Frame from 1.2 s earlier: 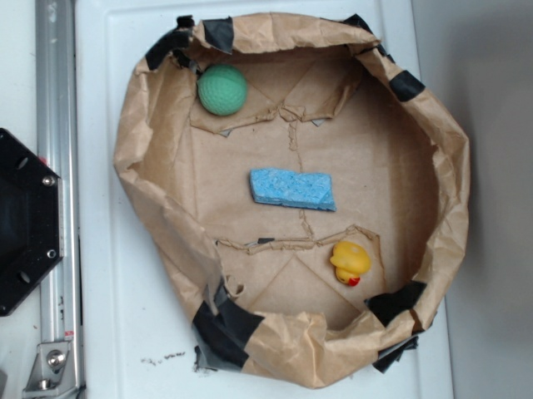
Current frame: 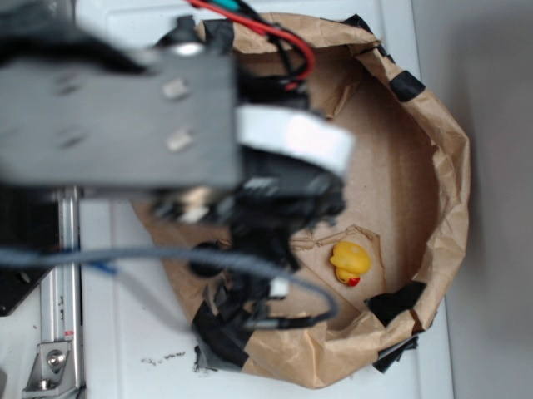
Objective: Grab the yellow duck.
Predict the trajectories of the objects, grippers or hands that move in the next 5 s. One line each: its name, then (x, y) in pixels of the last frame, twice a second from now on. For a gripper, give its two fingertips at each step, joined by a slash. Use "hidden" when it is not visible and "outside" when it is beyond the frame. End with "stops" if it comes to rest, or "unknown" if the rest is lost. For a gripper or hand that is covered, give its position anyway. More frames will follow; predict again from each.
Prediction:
yellow rubber duck: (351, 263) (351, 263) (343, 268) (327, 269) (325, 268) hidden hidden hidden hidden hidden hidden
blue sponge: hidden (292, 189) (292, 189) (294, 190) (291, 190) (291, 190) (291, 190) (291, 187) (291, 184) (284, 180) (278, 178)
black robot gripper: (254, 287)/(279, 125) (330, 262)/(350, 131) (351, 270)/(369, 154) (339, 290)/(367, 174) (331, 291)/(362, 175) (325, 294)/(357, 180) (321, 295)/(354, 183) (326, 310)/(354, 197) (332, 324)/(354, 220) (331, 310)/(352, 212) (327, 291)/(351, 190)

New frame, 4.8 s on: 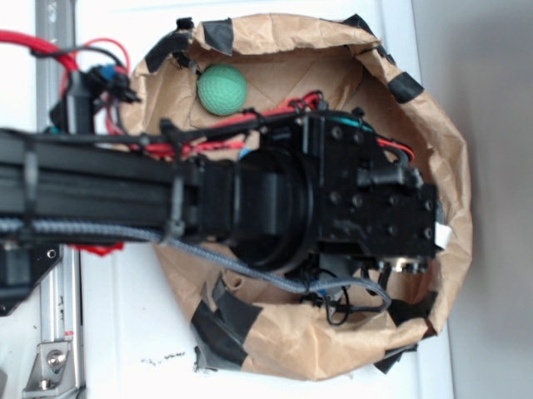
yellow rubber duck: hidden hidden (346, 249) hidden hidden hidden (376, 173) hidden hidden hidden hidden
black robot gripper: (329, 295)/(350, 195) (325, 285)/(354, 183) (321, 274)/(358, 170) (350, 299)/(375, 191) (368, 306)/(391, 199) (355, 307)/(378, 194) (342, 307)/(364, 189) (336, 292)/(355, 170) (333, 266)/(350, 141) (356, 249)/(359, 135) (386, 246)/(385, 142)

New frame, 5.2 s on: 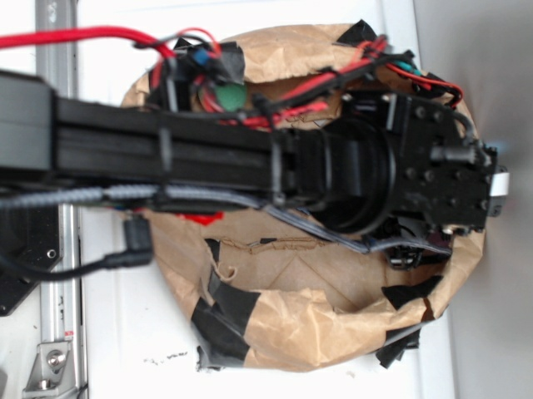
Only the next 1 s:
black robot gripper: (398, 245)/(396, 145) (364, 228)/(363, 166) (343, 218)/(343, 179)

